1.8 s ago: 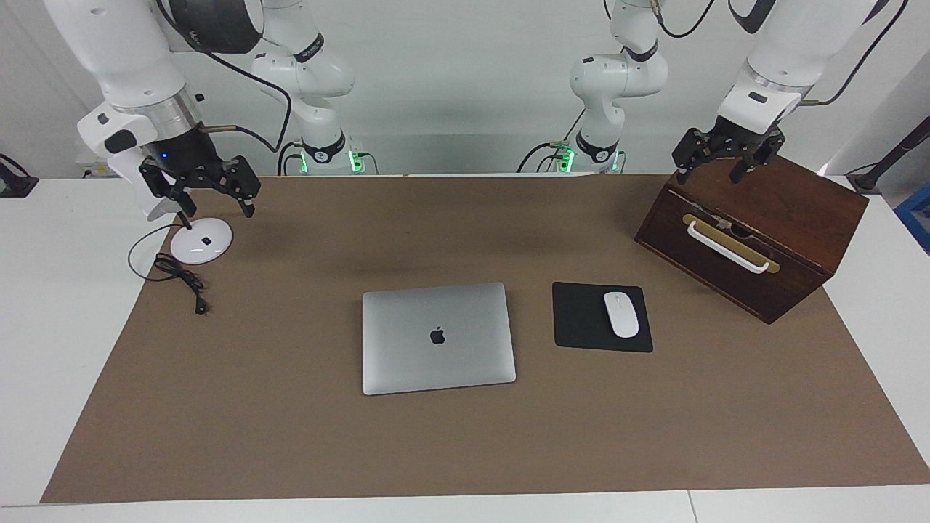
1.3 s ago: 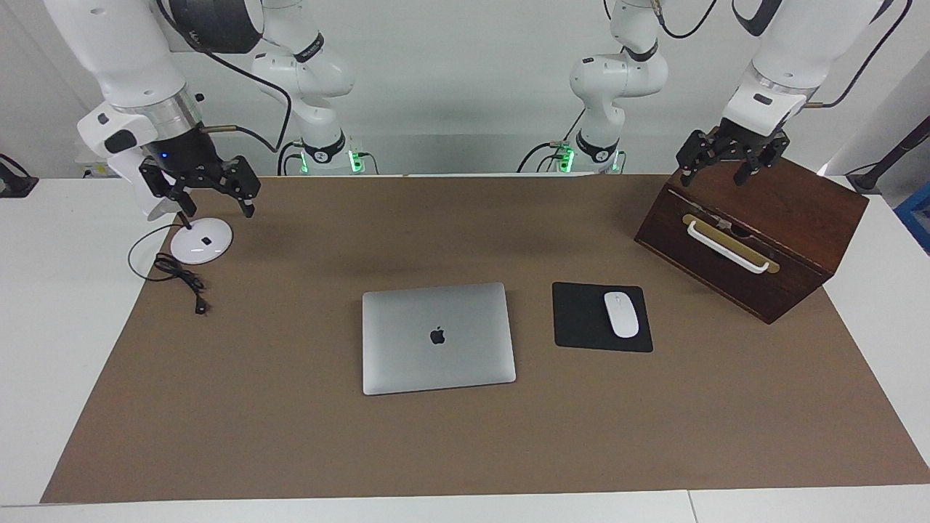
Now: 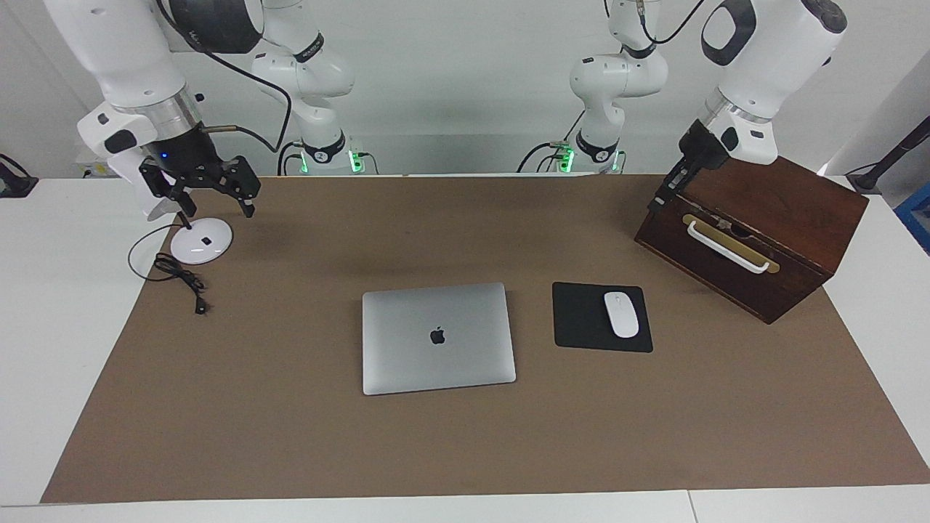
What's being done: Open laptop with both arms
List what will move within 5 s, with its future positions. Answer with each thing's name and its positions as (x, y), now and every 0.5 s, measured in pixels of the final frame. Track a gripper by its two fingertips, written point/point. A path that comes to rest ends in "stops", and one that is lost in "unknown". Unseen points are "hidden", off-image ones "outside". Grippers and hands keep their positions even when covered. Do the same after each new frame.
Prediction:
robot's left gripper: (655, 208)/(655, 208) (629, 222)/(629, 222) (603, 239)/(603, 239) (565, 257)/(565, 257) (551, 273)/(550, 273) (537, 286)/(536, 285) (524, 288)/(524, 288) (510, 290)/(510, 290) (502, 290)/(502, 290) (496, 290)/(495, 290) (495, 293)/(494, 293)
robot's right gripper: (194, 213)/(249, 213) (194, 213)/(249, 213) (196, 213)/(250, 213) (202, 213)/(257, 213) (236, 213)/(292, 208) (279, 223)/(333, 211) (322, 239)/(365, 224) (359, 255)/(388, 240) (385, 273)/(406, 255) (413, 280)/(427, 260) (421, 286)/(433, 265)

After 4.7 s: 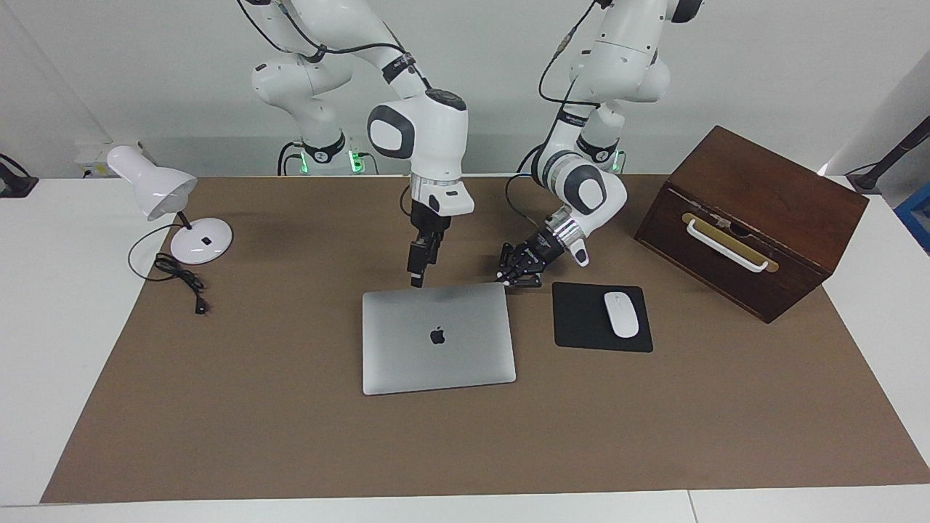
robot's right gripper: (417, 285)/(430, 264) (425, 288)/(435, 266) (432, 295)/(440, 273) (430, 303)/(438, 281) (427, 308)/(436, 285) (430, 309)/(438, 287) stops

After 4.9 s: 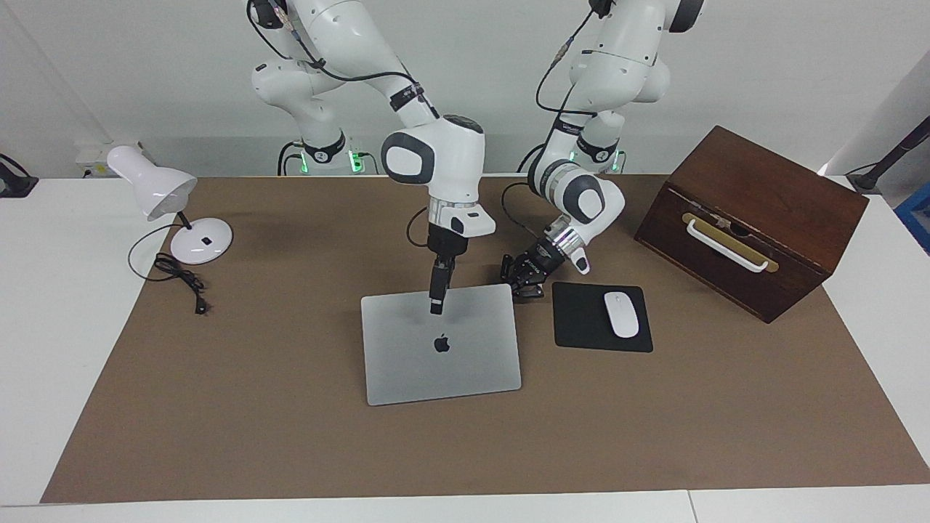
robot's right gripper: (437, 312)/(443, 292) (436, 313)/(443, 293) (434, 315)/(441, 296) (434, 318)/(442, 300) (434, 324)/(441, 307) (431, 331)/(439, 313) (429, 339)/(437, 321) (429, 349)/(437, 330) (428, 355)/(437, 336) (429, 361)/(436, 342) (427, 363)/(434, 345)

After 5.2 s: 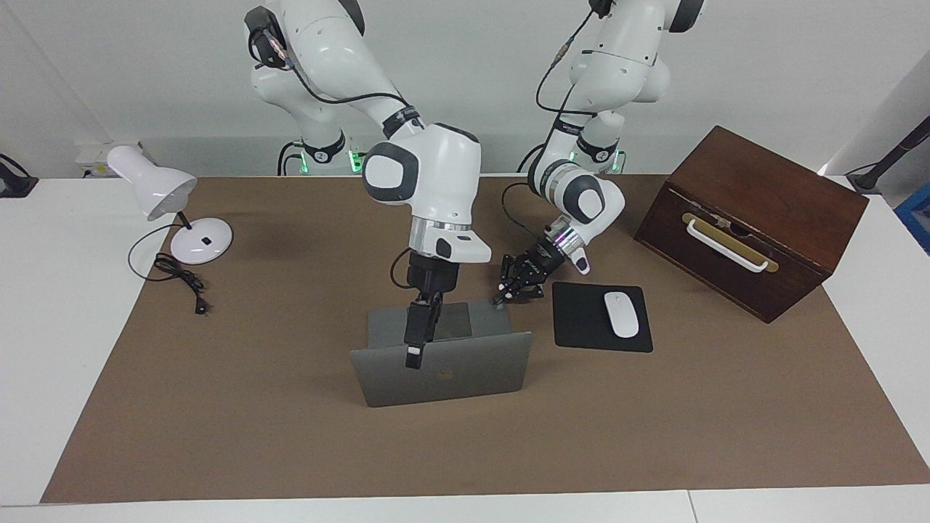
robot's left gripper: (498, 304)/(498, 304) (498, 304)/(498, 304) (498, 304)/(498, 304) (505, 309)/(505, 309) (516, 319)/(516, 319) (534, 326)/(534, 326) (580, 338)/(580, 338) (633, 338)/(633, 338) (681, 313)/(681, 313) (696, 285)/(696, 285) (713, 221)/(713, 220)
robot's right gripper: (412, 366)/(424, 345) (390, 346)/(412, 324) (372, 317)/(401, 295) (330, 280)/(372, 260) (277, 257)/(333, 239) (240, 244)/(303, 229) (215, 231)/(279, 221) (211, 221)/(272, 216) (201, 215)/(260, 213) stops

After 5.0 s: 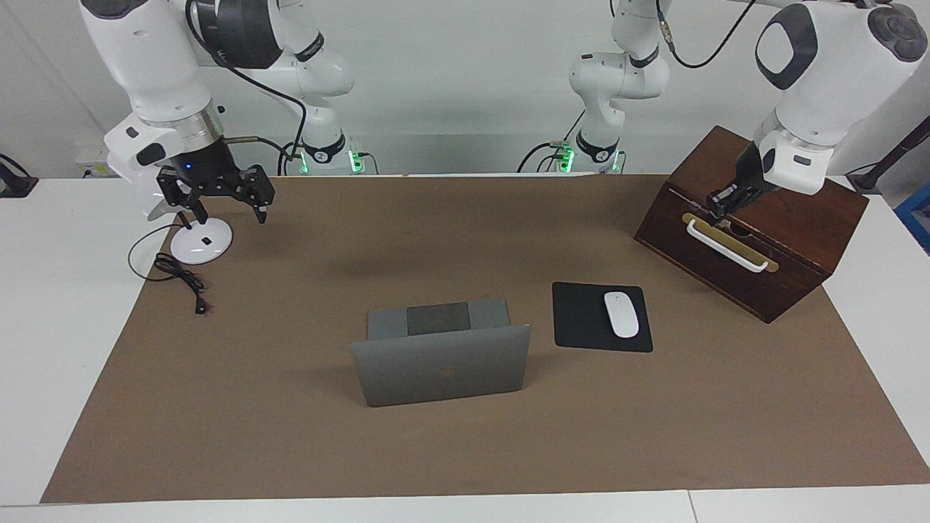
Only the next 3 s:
robot's left gripper: (713, 221)/(713, 220) (721, 214)/(727, 212) (707, 219)/(740, 203) (705, 218)/(747, 209) (713, 211)/(760, 207) (715, 213)/(763, 210) (695, 211)/(744, 210)
robot's right gripper: (206, 220)/(261, 219) (209, 223)/(264, 222) (207, 225)/(261, 223) (199, 208)/(255, 206) (199, 195)/(254, 193) stops

